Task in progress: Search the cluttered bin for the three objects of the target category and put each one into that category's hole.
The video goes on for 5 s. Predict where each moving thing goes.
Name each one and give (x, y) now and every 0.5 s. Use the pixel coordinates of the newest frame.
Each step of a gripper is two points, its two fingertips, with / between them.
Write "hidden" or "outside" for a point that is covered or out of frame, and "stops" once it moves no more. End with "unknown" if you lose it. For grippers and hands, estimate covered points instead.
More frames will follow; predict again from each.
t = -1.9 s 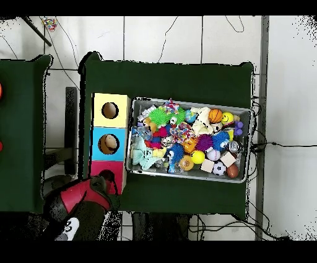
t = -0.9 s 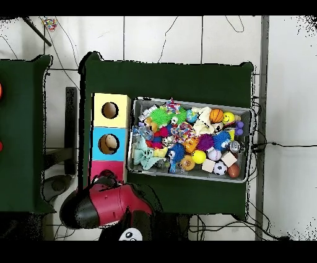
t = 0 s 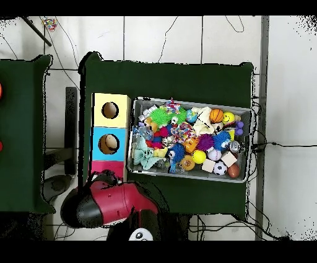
robot gripper: (102, 175)/(112, 178) (109, 176)/(118, 181) (110, 175)/(119, 181) (110, 175)/(119, 181) (110, 175)/(119, 181) (100, 183)/(111, 187) (91, 189)/(103, 192) (90, 184)/(102, 188) (91, 183)/(103, 187) (93, 184)/(104, 189) (103, 185)/(114, 191)

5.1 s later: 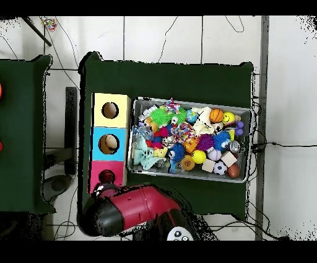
robot gripper: (106, 186)/(116, 192) (130, 171)/(139, 178) (141, 154)/(150, 162) (141, 133)/(150, 141) (148, 119)/(157, 126) (156, 115)/(165, 122) (156, 114)/(165, 121) (153, 114)/(162, 121) (151, 115)/(160, 122) (152, 116)/(161, 123) (153, 119)/(162, 126)

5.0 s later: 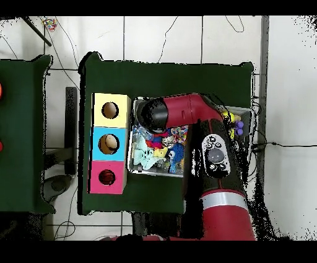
robot gripper: (153, 119)/(162, 126) (147, 122)/(156, 129) (134, 125)/(142, 133) (137, 125)/(145, 133) (144, 125)/(152, 133) (142, 126)/(149, 135) (141, 126)/(148, 135) (142, 125)/(149, 134) (144, 125)/(151, 134) stops

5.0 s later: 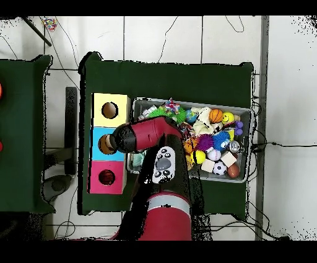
small tan teddy bear: hidden hidden hidden hidden hidden hidden hidden hidden (134, 155) (114, 170) (108, 178)
robot gripper: (145, 124)/(152, 133) (145, 122)/(152, 131) (145, 121)/(152, 130) (146, 123)/(150, 128) (146, 123)/(150, 128) (146, 124)/(150, 129) (149, 131)/(153, 137) (147, 144)/(152, 148) (129, 159)/(134, 162) (110, 174)/(115, 177) (105, 184)/(111, 185)

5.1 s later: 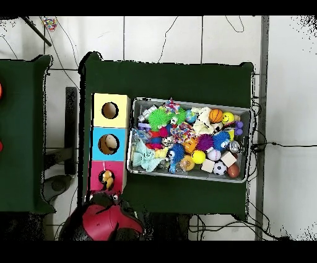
small tan teddy bear: (106, 179) (106, 182) (105, 189) (105, 197) (98, 206) hidden hidden hidden hidden hidden hidden
robot gripper: (104, 186)/(110, 187) (103, 189)/(109, 190) (101, 194)/(109, 195) (100, 205)/(114, 206) (103, 219)/(118, 220) (103, 220)/(118, 223) (112, 209)/(125, 213) (118, 195)/(130, 201) (105, 187)/(117, 192) (92, 187)/(105, 190) (90, 188)/(104, 191)

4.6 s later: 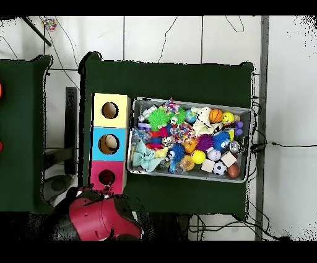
robot gripper: (90, 187)/(104, 190) (91, 189)/(104, 192) (94, 189)/(107, 192) (93, 191)/(107, 194) (92, 192)/(105, 195) (91, 193)/(105, 196) (91, 195)/(105, 197) (85, 201)/(99, 204) (86, 208)/(100, 210) (95, 215)/(110, 216) (104, 231)/(118, 231)

